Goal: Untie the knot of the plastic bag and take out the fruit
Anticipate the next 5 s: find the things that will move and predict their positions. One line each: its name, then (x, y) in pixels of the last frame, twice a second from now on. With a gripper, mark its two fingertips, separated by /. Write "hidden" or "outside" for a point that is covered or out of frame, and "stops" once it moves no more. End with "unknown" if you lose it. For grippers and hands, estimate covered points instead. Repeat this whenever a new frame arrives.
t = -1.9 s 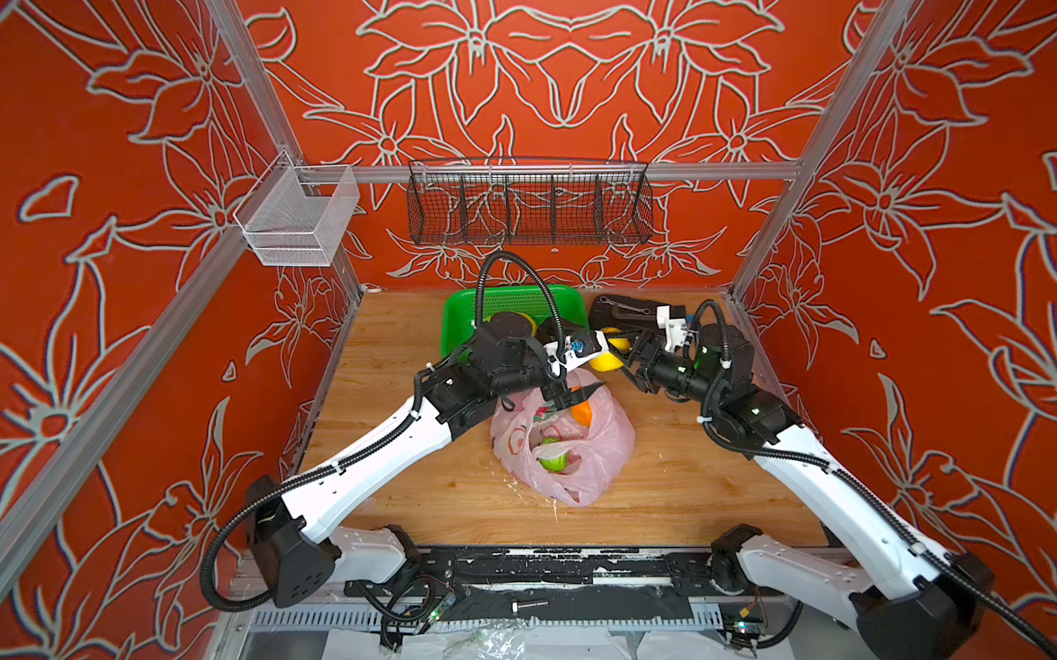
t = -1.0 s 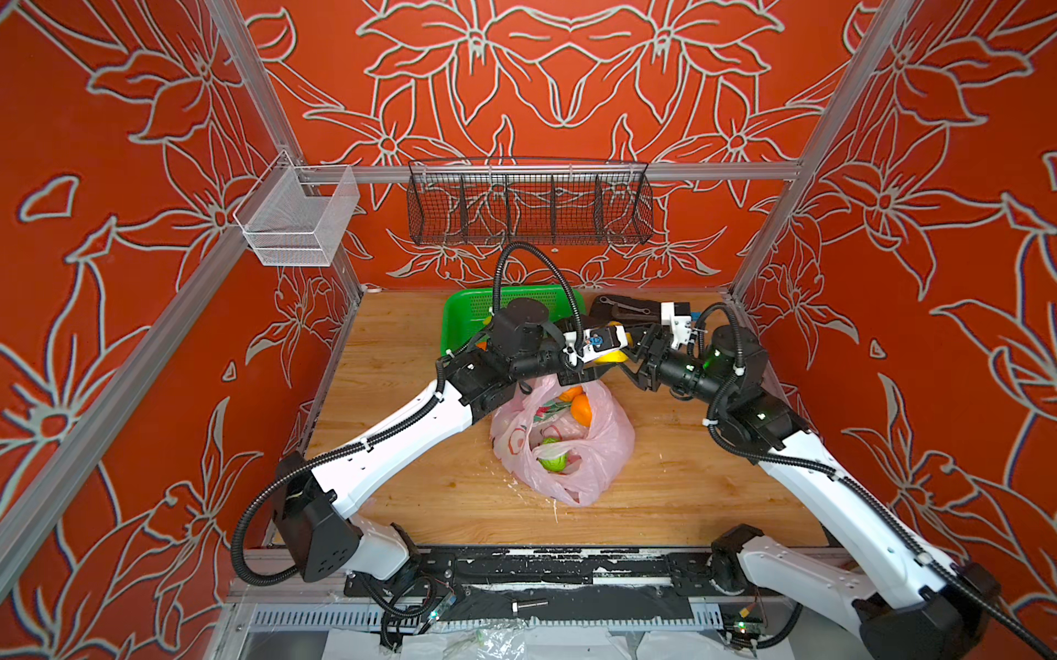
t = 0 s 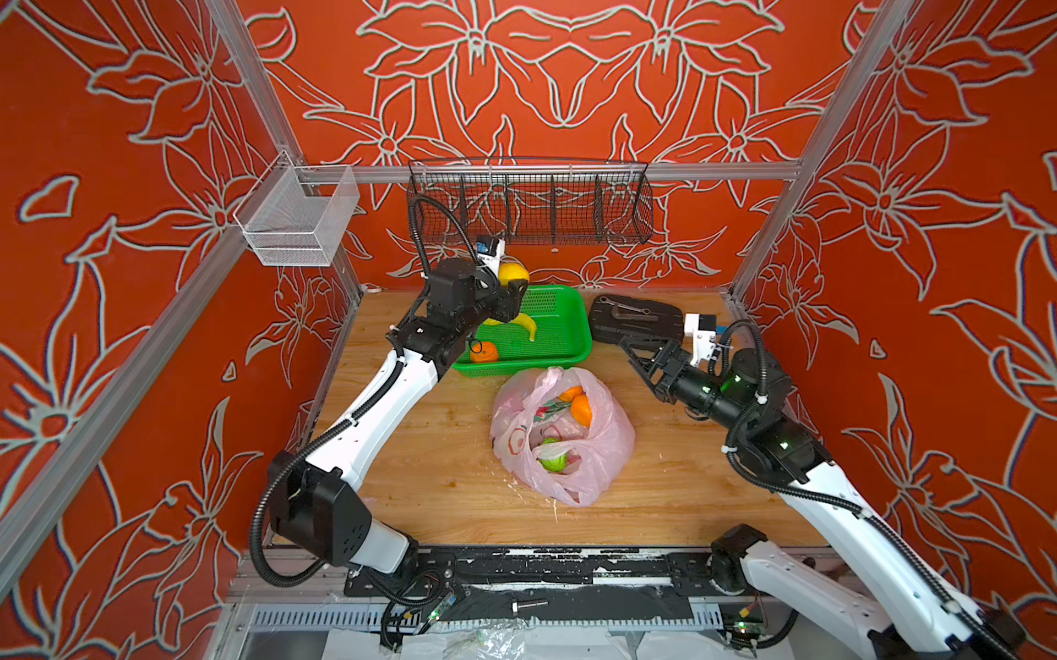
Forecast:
yellow lemon: (512, 276) (512, 320) (522, 347) stops
left gripper: (525, 287)/(502, 269) (524, 328)/(520, 310) (534, 345)/(522, 333) (538, 348)/(523, 334) (533, 343)/(526, 324) (526, 373)/(532, 350) (524, 449)/(538, 423) (529, 465)/(530, 445) (526, 474)/(523, 457) stops
right gripper: (621, 340)/(633, 370) (618, 345)/(633, 371) (623, 352)/(636, 375) (624, 353)/(637, 376) (621, 357)/(636, 380) (600, 383)/(619, 406) (564, 430)/(578, 450) (568, 458)/(569, 481) (555, 448)/(556, 474) (541, 440)/(547, 467) (537, 439)/(543, 466)

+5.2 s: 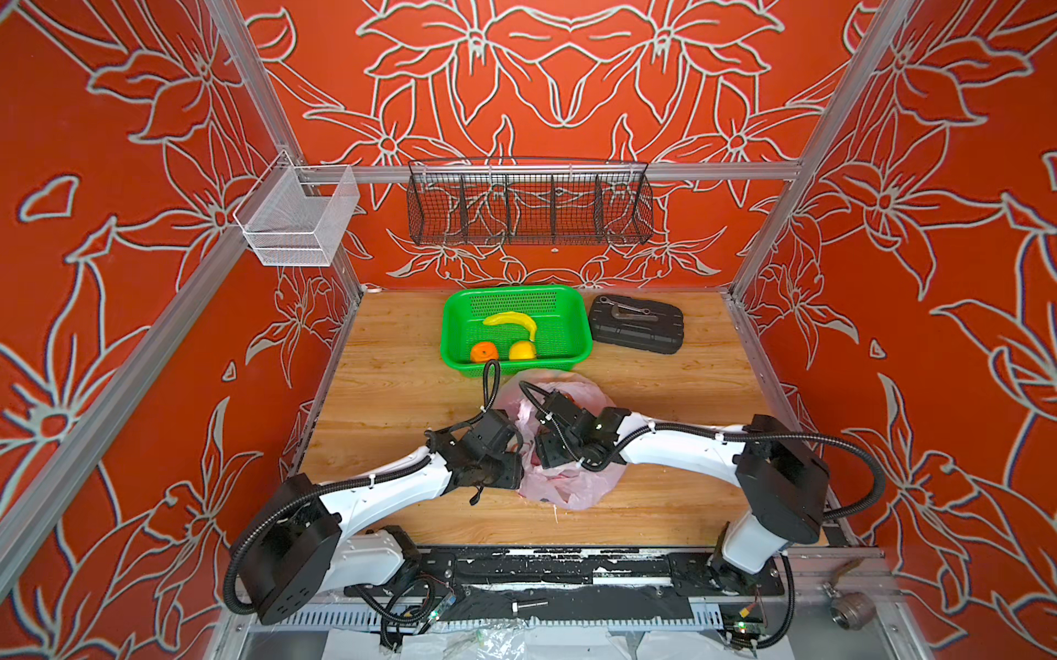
round green fruit: hidden hidden (589, 424) (625, 396) (621, 377) (613, 365) (605, 353) (595, 342) hidden hidden hidden
left gripper: (524, 475)/(522, 462) (519, 471)/(521, 454) (516, 461)/(524, 439) (530, 431)/(548, 403) (581, 404)/(581, 373) (617, 386)/(592, 351) (616, 372)/(595, 338) (593, 355)/(576, 328) (548, 344)/(529, 328) (504, 332)/(483, 328) (489, 333)/(462, 335)
right gripper: (537, 439)/(543, 465) (553, 432)/(562, 459) (577, 419)/(589, 446) (611, 389)/(625, 416) (611, 367)/(628, 396) (606, 356)/(625, 385) (610, 351)/(629, 381) (617, 353)/(637, 386) (621, 359)/(641, 391) (625, 364)/(644, 396) (627, 367)/(647, 399)

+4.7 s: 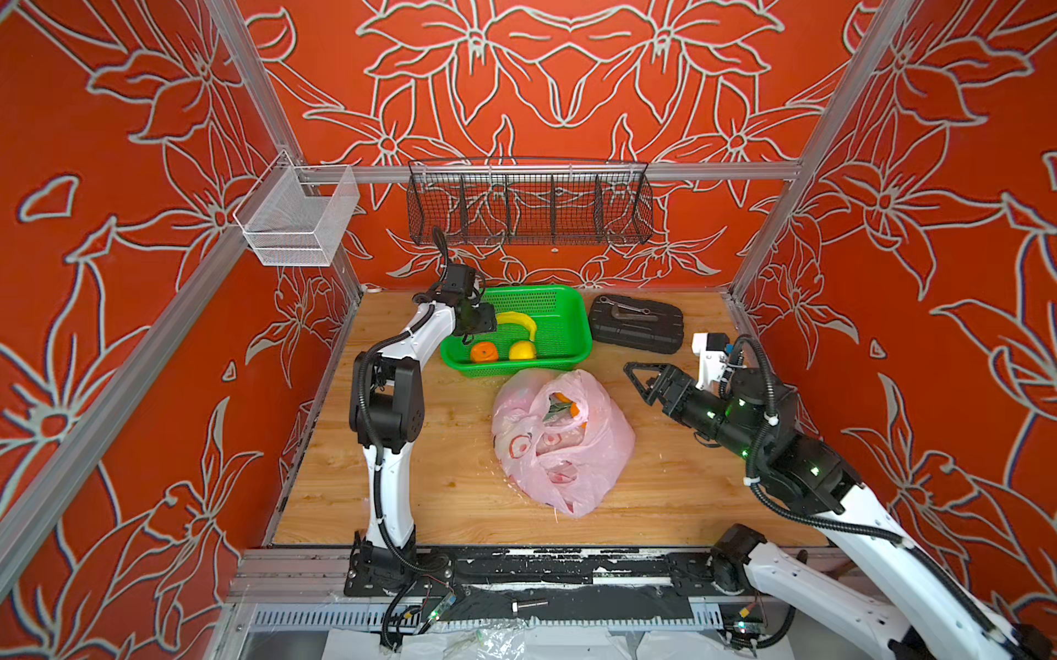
left gripper: (489, 328)/(467, 328) (489, 335)/(459, 338) (491, 342)/(459, 344) (511, 358)/(510, 340) (526, 424)/(536, 398) (522, 464)/(530, 443) (511, 467)/(516, 453) stops
right gripper: (626, 366)/(646, 398) (628, 367)/(648, 400) (628, 370)/(648, 403) (622, 382)/(640, 411) (610, 406)/(630, 430) (595, 427)/(608, 449) (586, 428)/(592, 455) (563, 421)/(565, 448) (534, 417)/(537, 440) (522, 421)/(525, 446) (514, 419)/(517, 446)

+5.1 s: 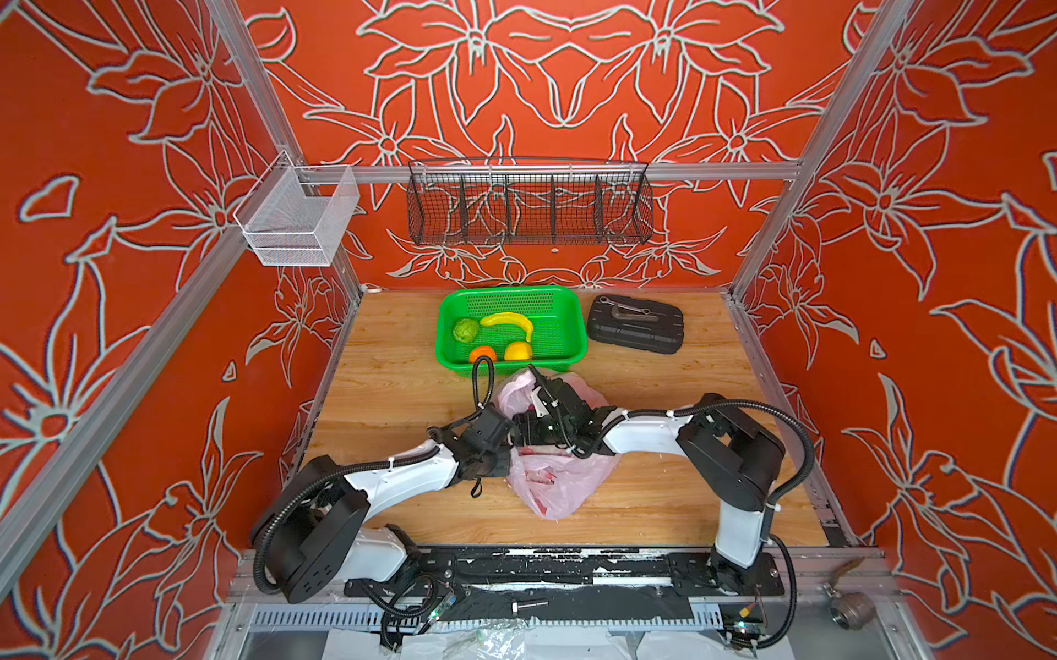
pink plastic bag: (558, 441) (560, 442) (567, 439) (574, 436) stops
yellow-green pear: hidden hidden hidden (560, 427) (560, 431) (568, 431) (588, 416) (619, 387) (612, 347) (604, 335) (604, 335)
left gripper: (507, 470)/(510, 459) (507, 470)/(510, 459) (513, 463)/(524, 443) (520, 454)/(539, 425) (528, 439)/(543, 416) (517, 439)/(520, 424) (519, 439)/(532, 417) (520, 432)/(537, 399) (572, 359)/(543, 341) (608, 375)/(580, 331) (614, 363)/(592, 324)
right gripper: (512, 419)/(515, 446) (524, 419)/(527, 447) (539, 419)/(542, 447) (554, 419)/(556, 447) (553, 422)/(558, 450) (558, 436)/(575, 457) (578, 417)/(596, 446) (609, 386)/(626, 416) (606, 344)/(627, 370) (601, 332)/(624, 360) (602, 332)/(623, 360)

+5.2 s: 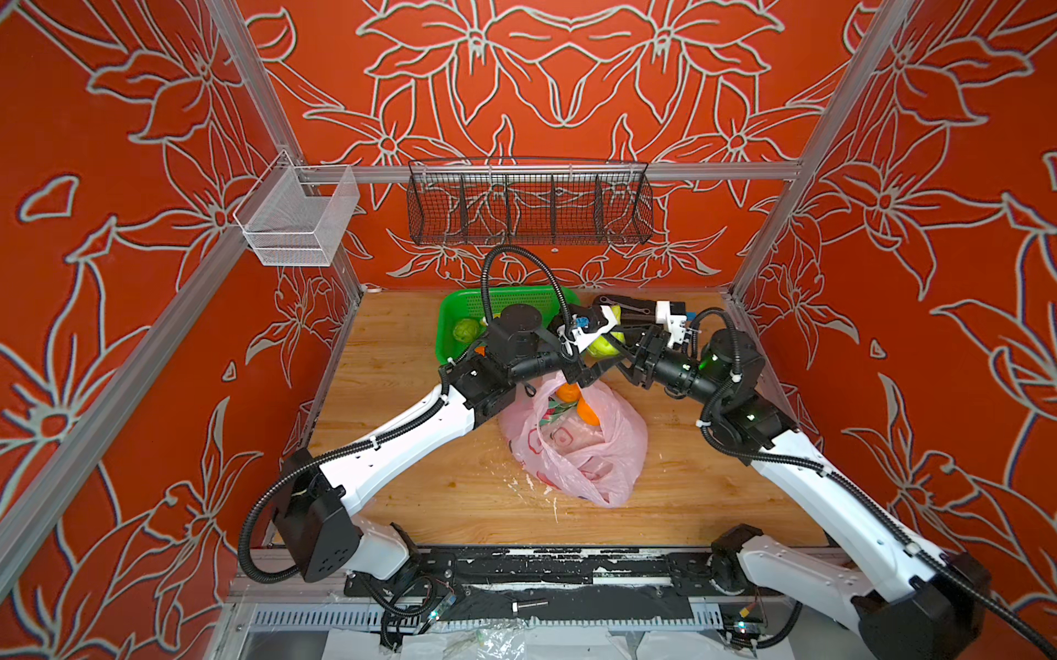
yellow-green pear: (604, 335) (604, 328) (556, 285) (509, 277) hidden (464, 350) hidden hidden (464, 358) hidden hidden
left gripper: (616, 358)/(596, 322) (611, 345)/(596, 315) (571, 296)/(548, 275) (517, 294)/(494, 282) (487, 332)/(466, 328) (477, 353)/(456, 348) (478, 362)/(454, 355) (479, 359)/(452, 352) (483, 350)/(466, 337) (512, 391)/(531, 365) (530, 434)/(547, 413)
right gripper: (603, 332)/(623, 360) (603, 328)/(621, 371) (623, 332)/(630, 364) (623, 341)/(633, 370) (622, 347)/(634, 373) (621, 348)/(634, 373) (621, 348)/(634, 373) (620, 350)/(635, 376) (612, 364)/(631, 390) (587, 401)/(604, 425) (568, 423)/(577, 450)

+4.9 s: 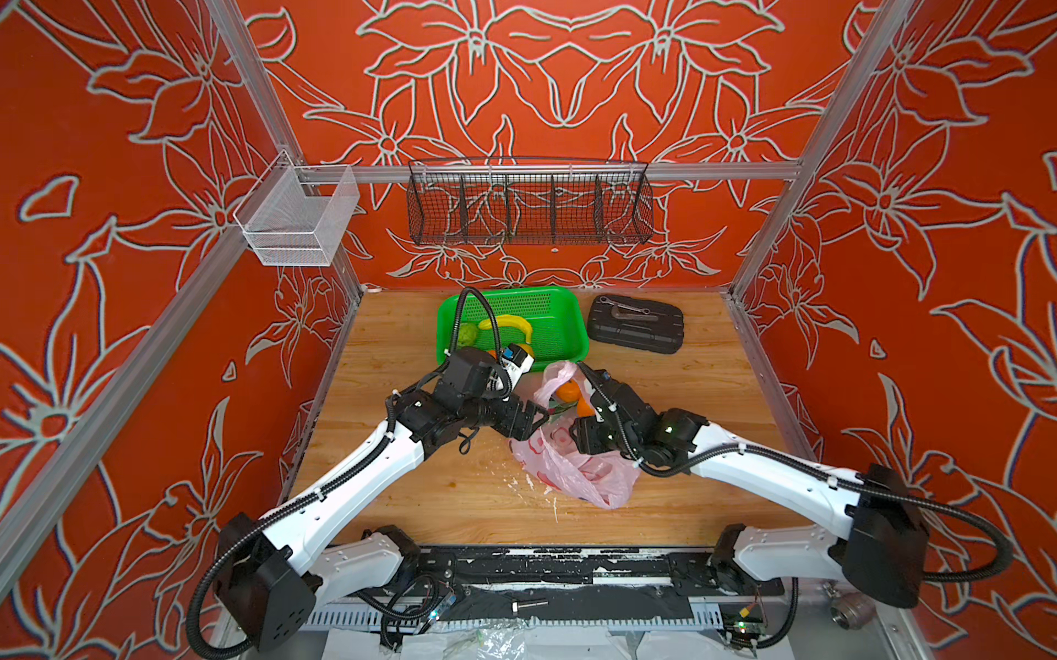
large orange: (588, 411) hidden hidden hidden hidden hidden (587, 407) (604, 394) (621, 372) (621, 363) (618, 360)
left gripper: (530, 436)/(548, 413) (530, 429)/(542, 414) (529, 427)/(537, 416) (528, 427)/(537, 417) (528, 427)/(537, 417) (528, 427)/(537, 417) (528, 430)/(540, 417) (528, 426)/(550, 403) (543, 412)/(574, 384) (581, 398)/(597, 366) (623, 385)/(609, 345)
right gripper: (571, 426)/(580, 452) (556, 413)/(564, 441) (572, 399)/(576, 422) (572, 401)/(576, 424) (570, 399)/(575, 424) (575, 398)/(580, 423) (580, 398)/(587, 425) (596, 386)/(609, 413) (615, 363)/(633, 390) (621, 353)/(636, 381) (624, 350)/(634, 380)

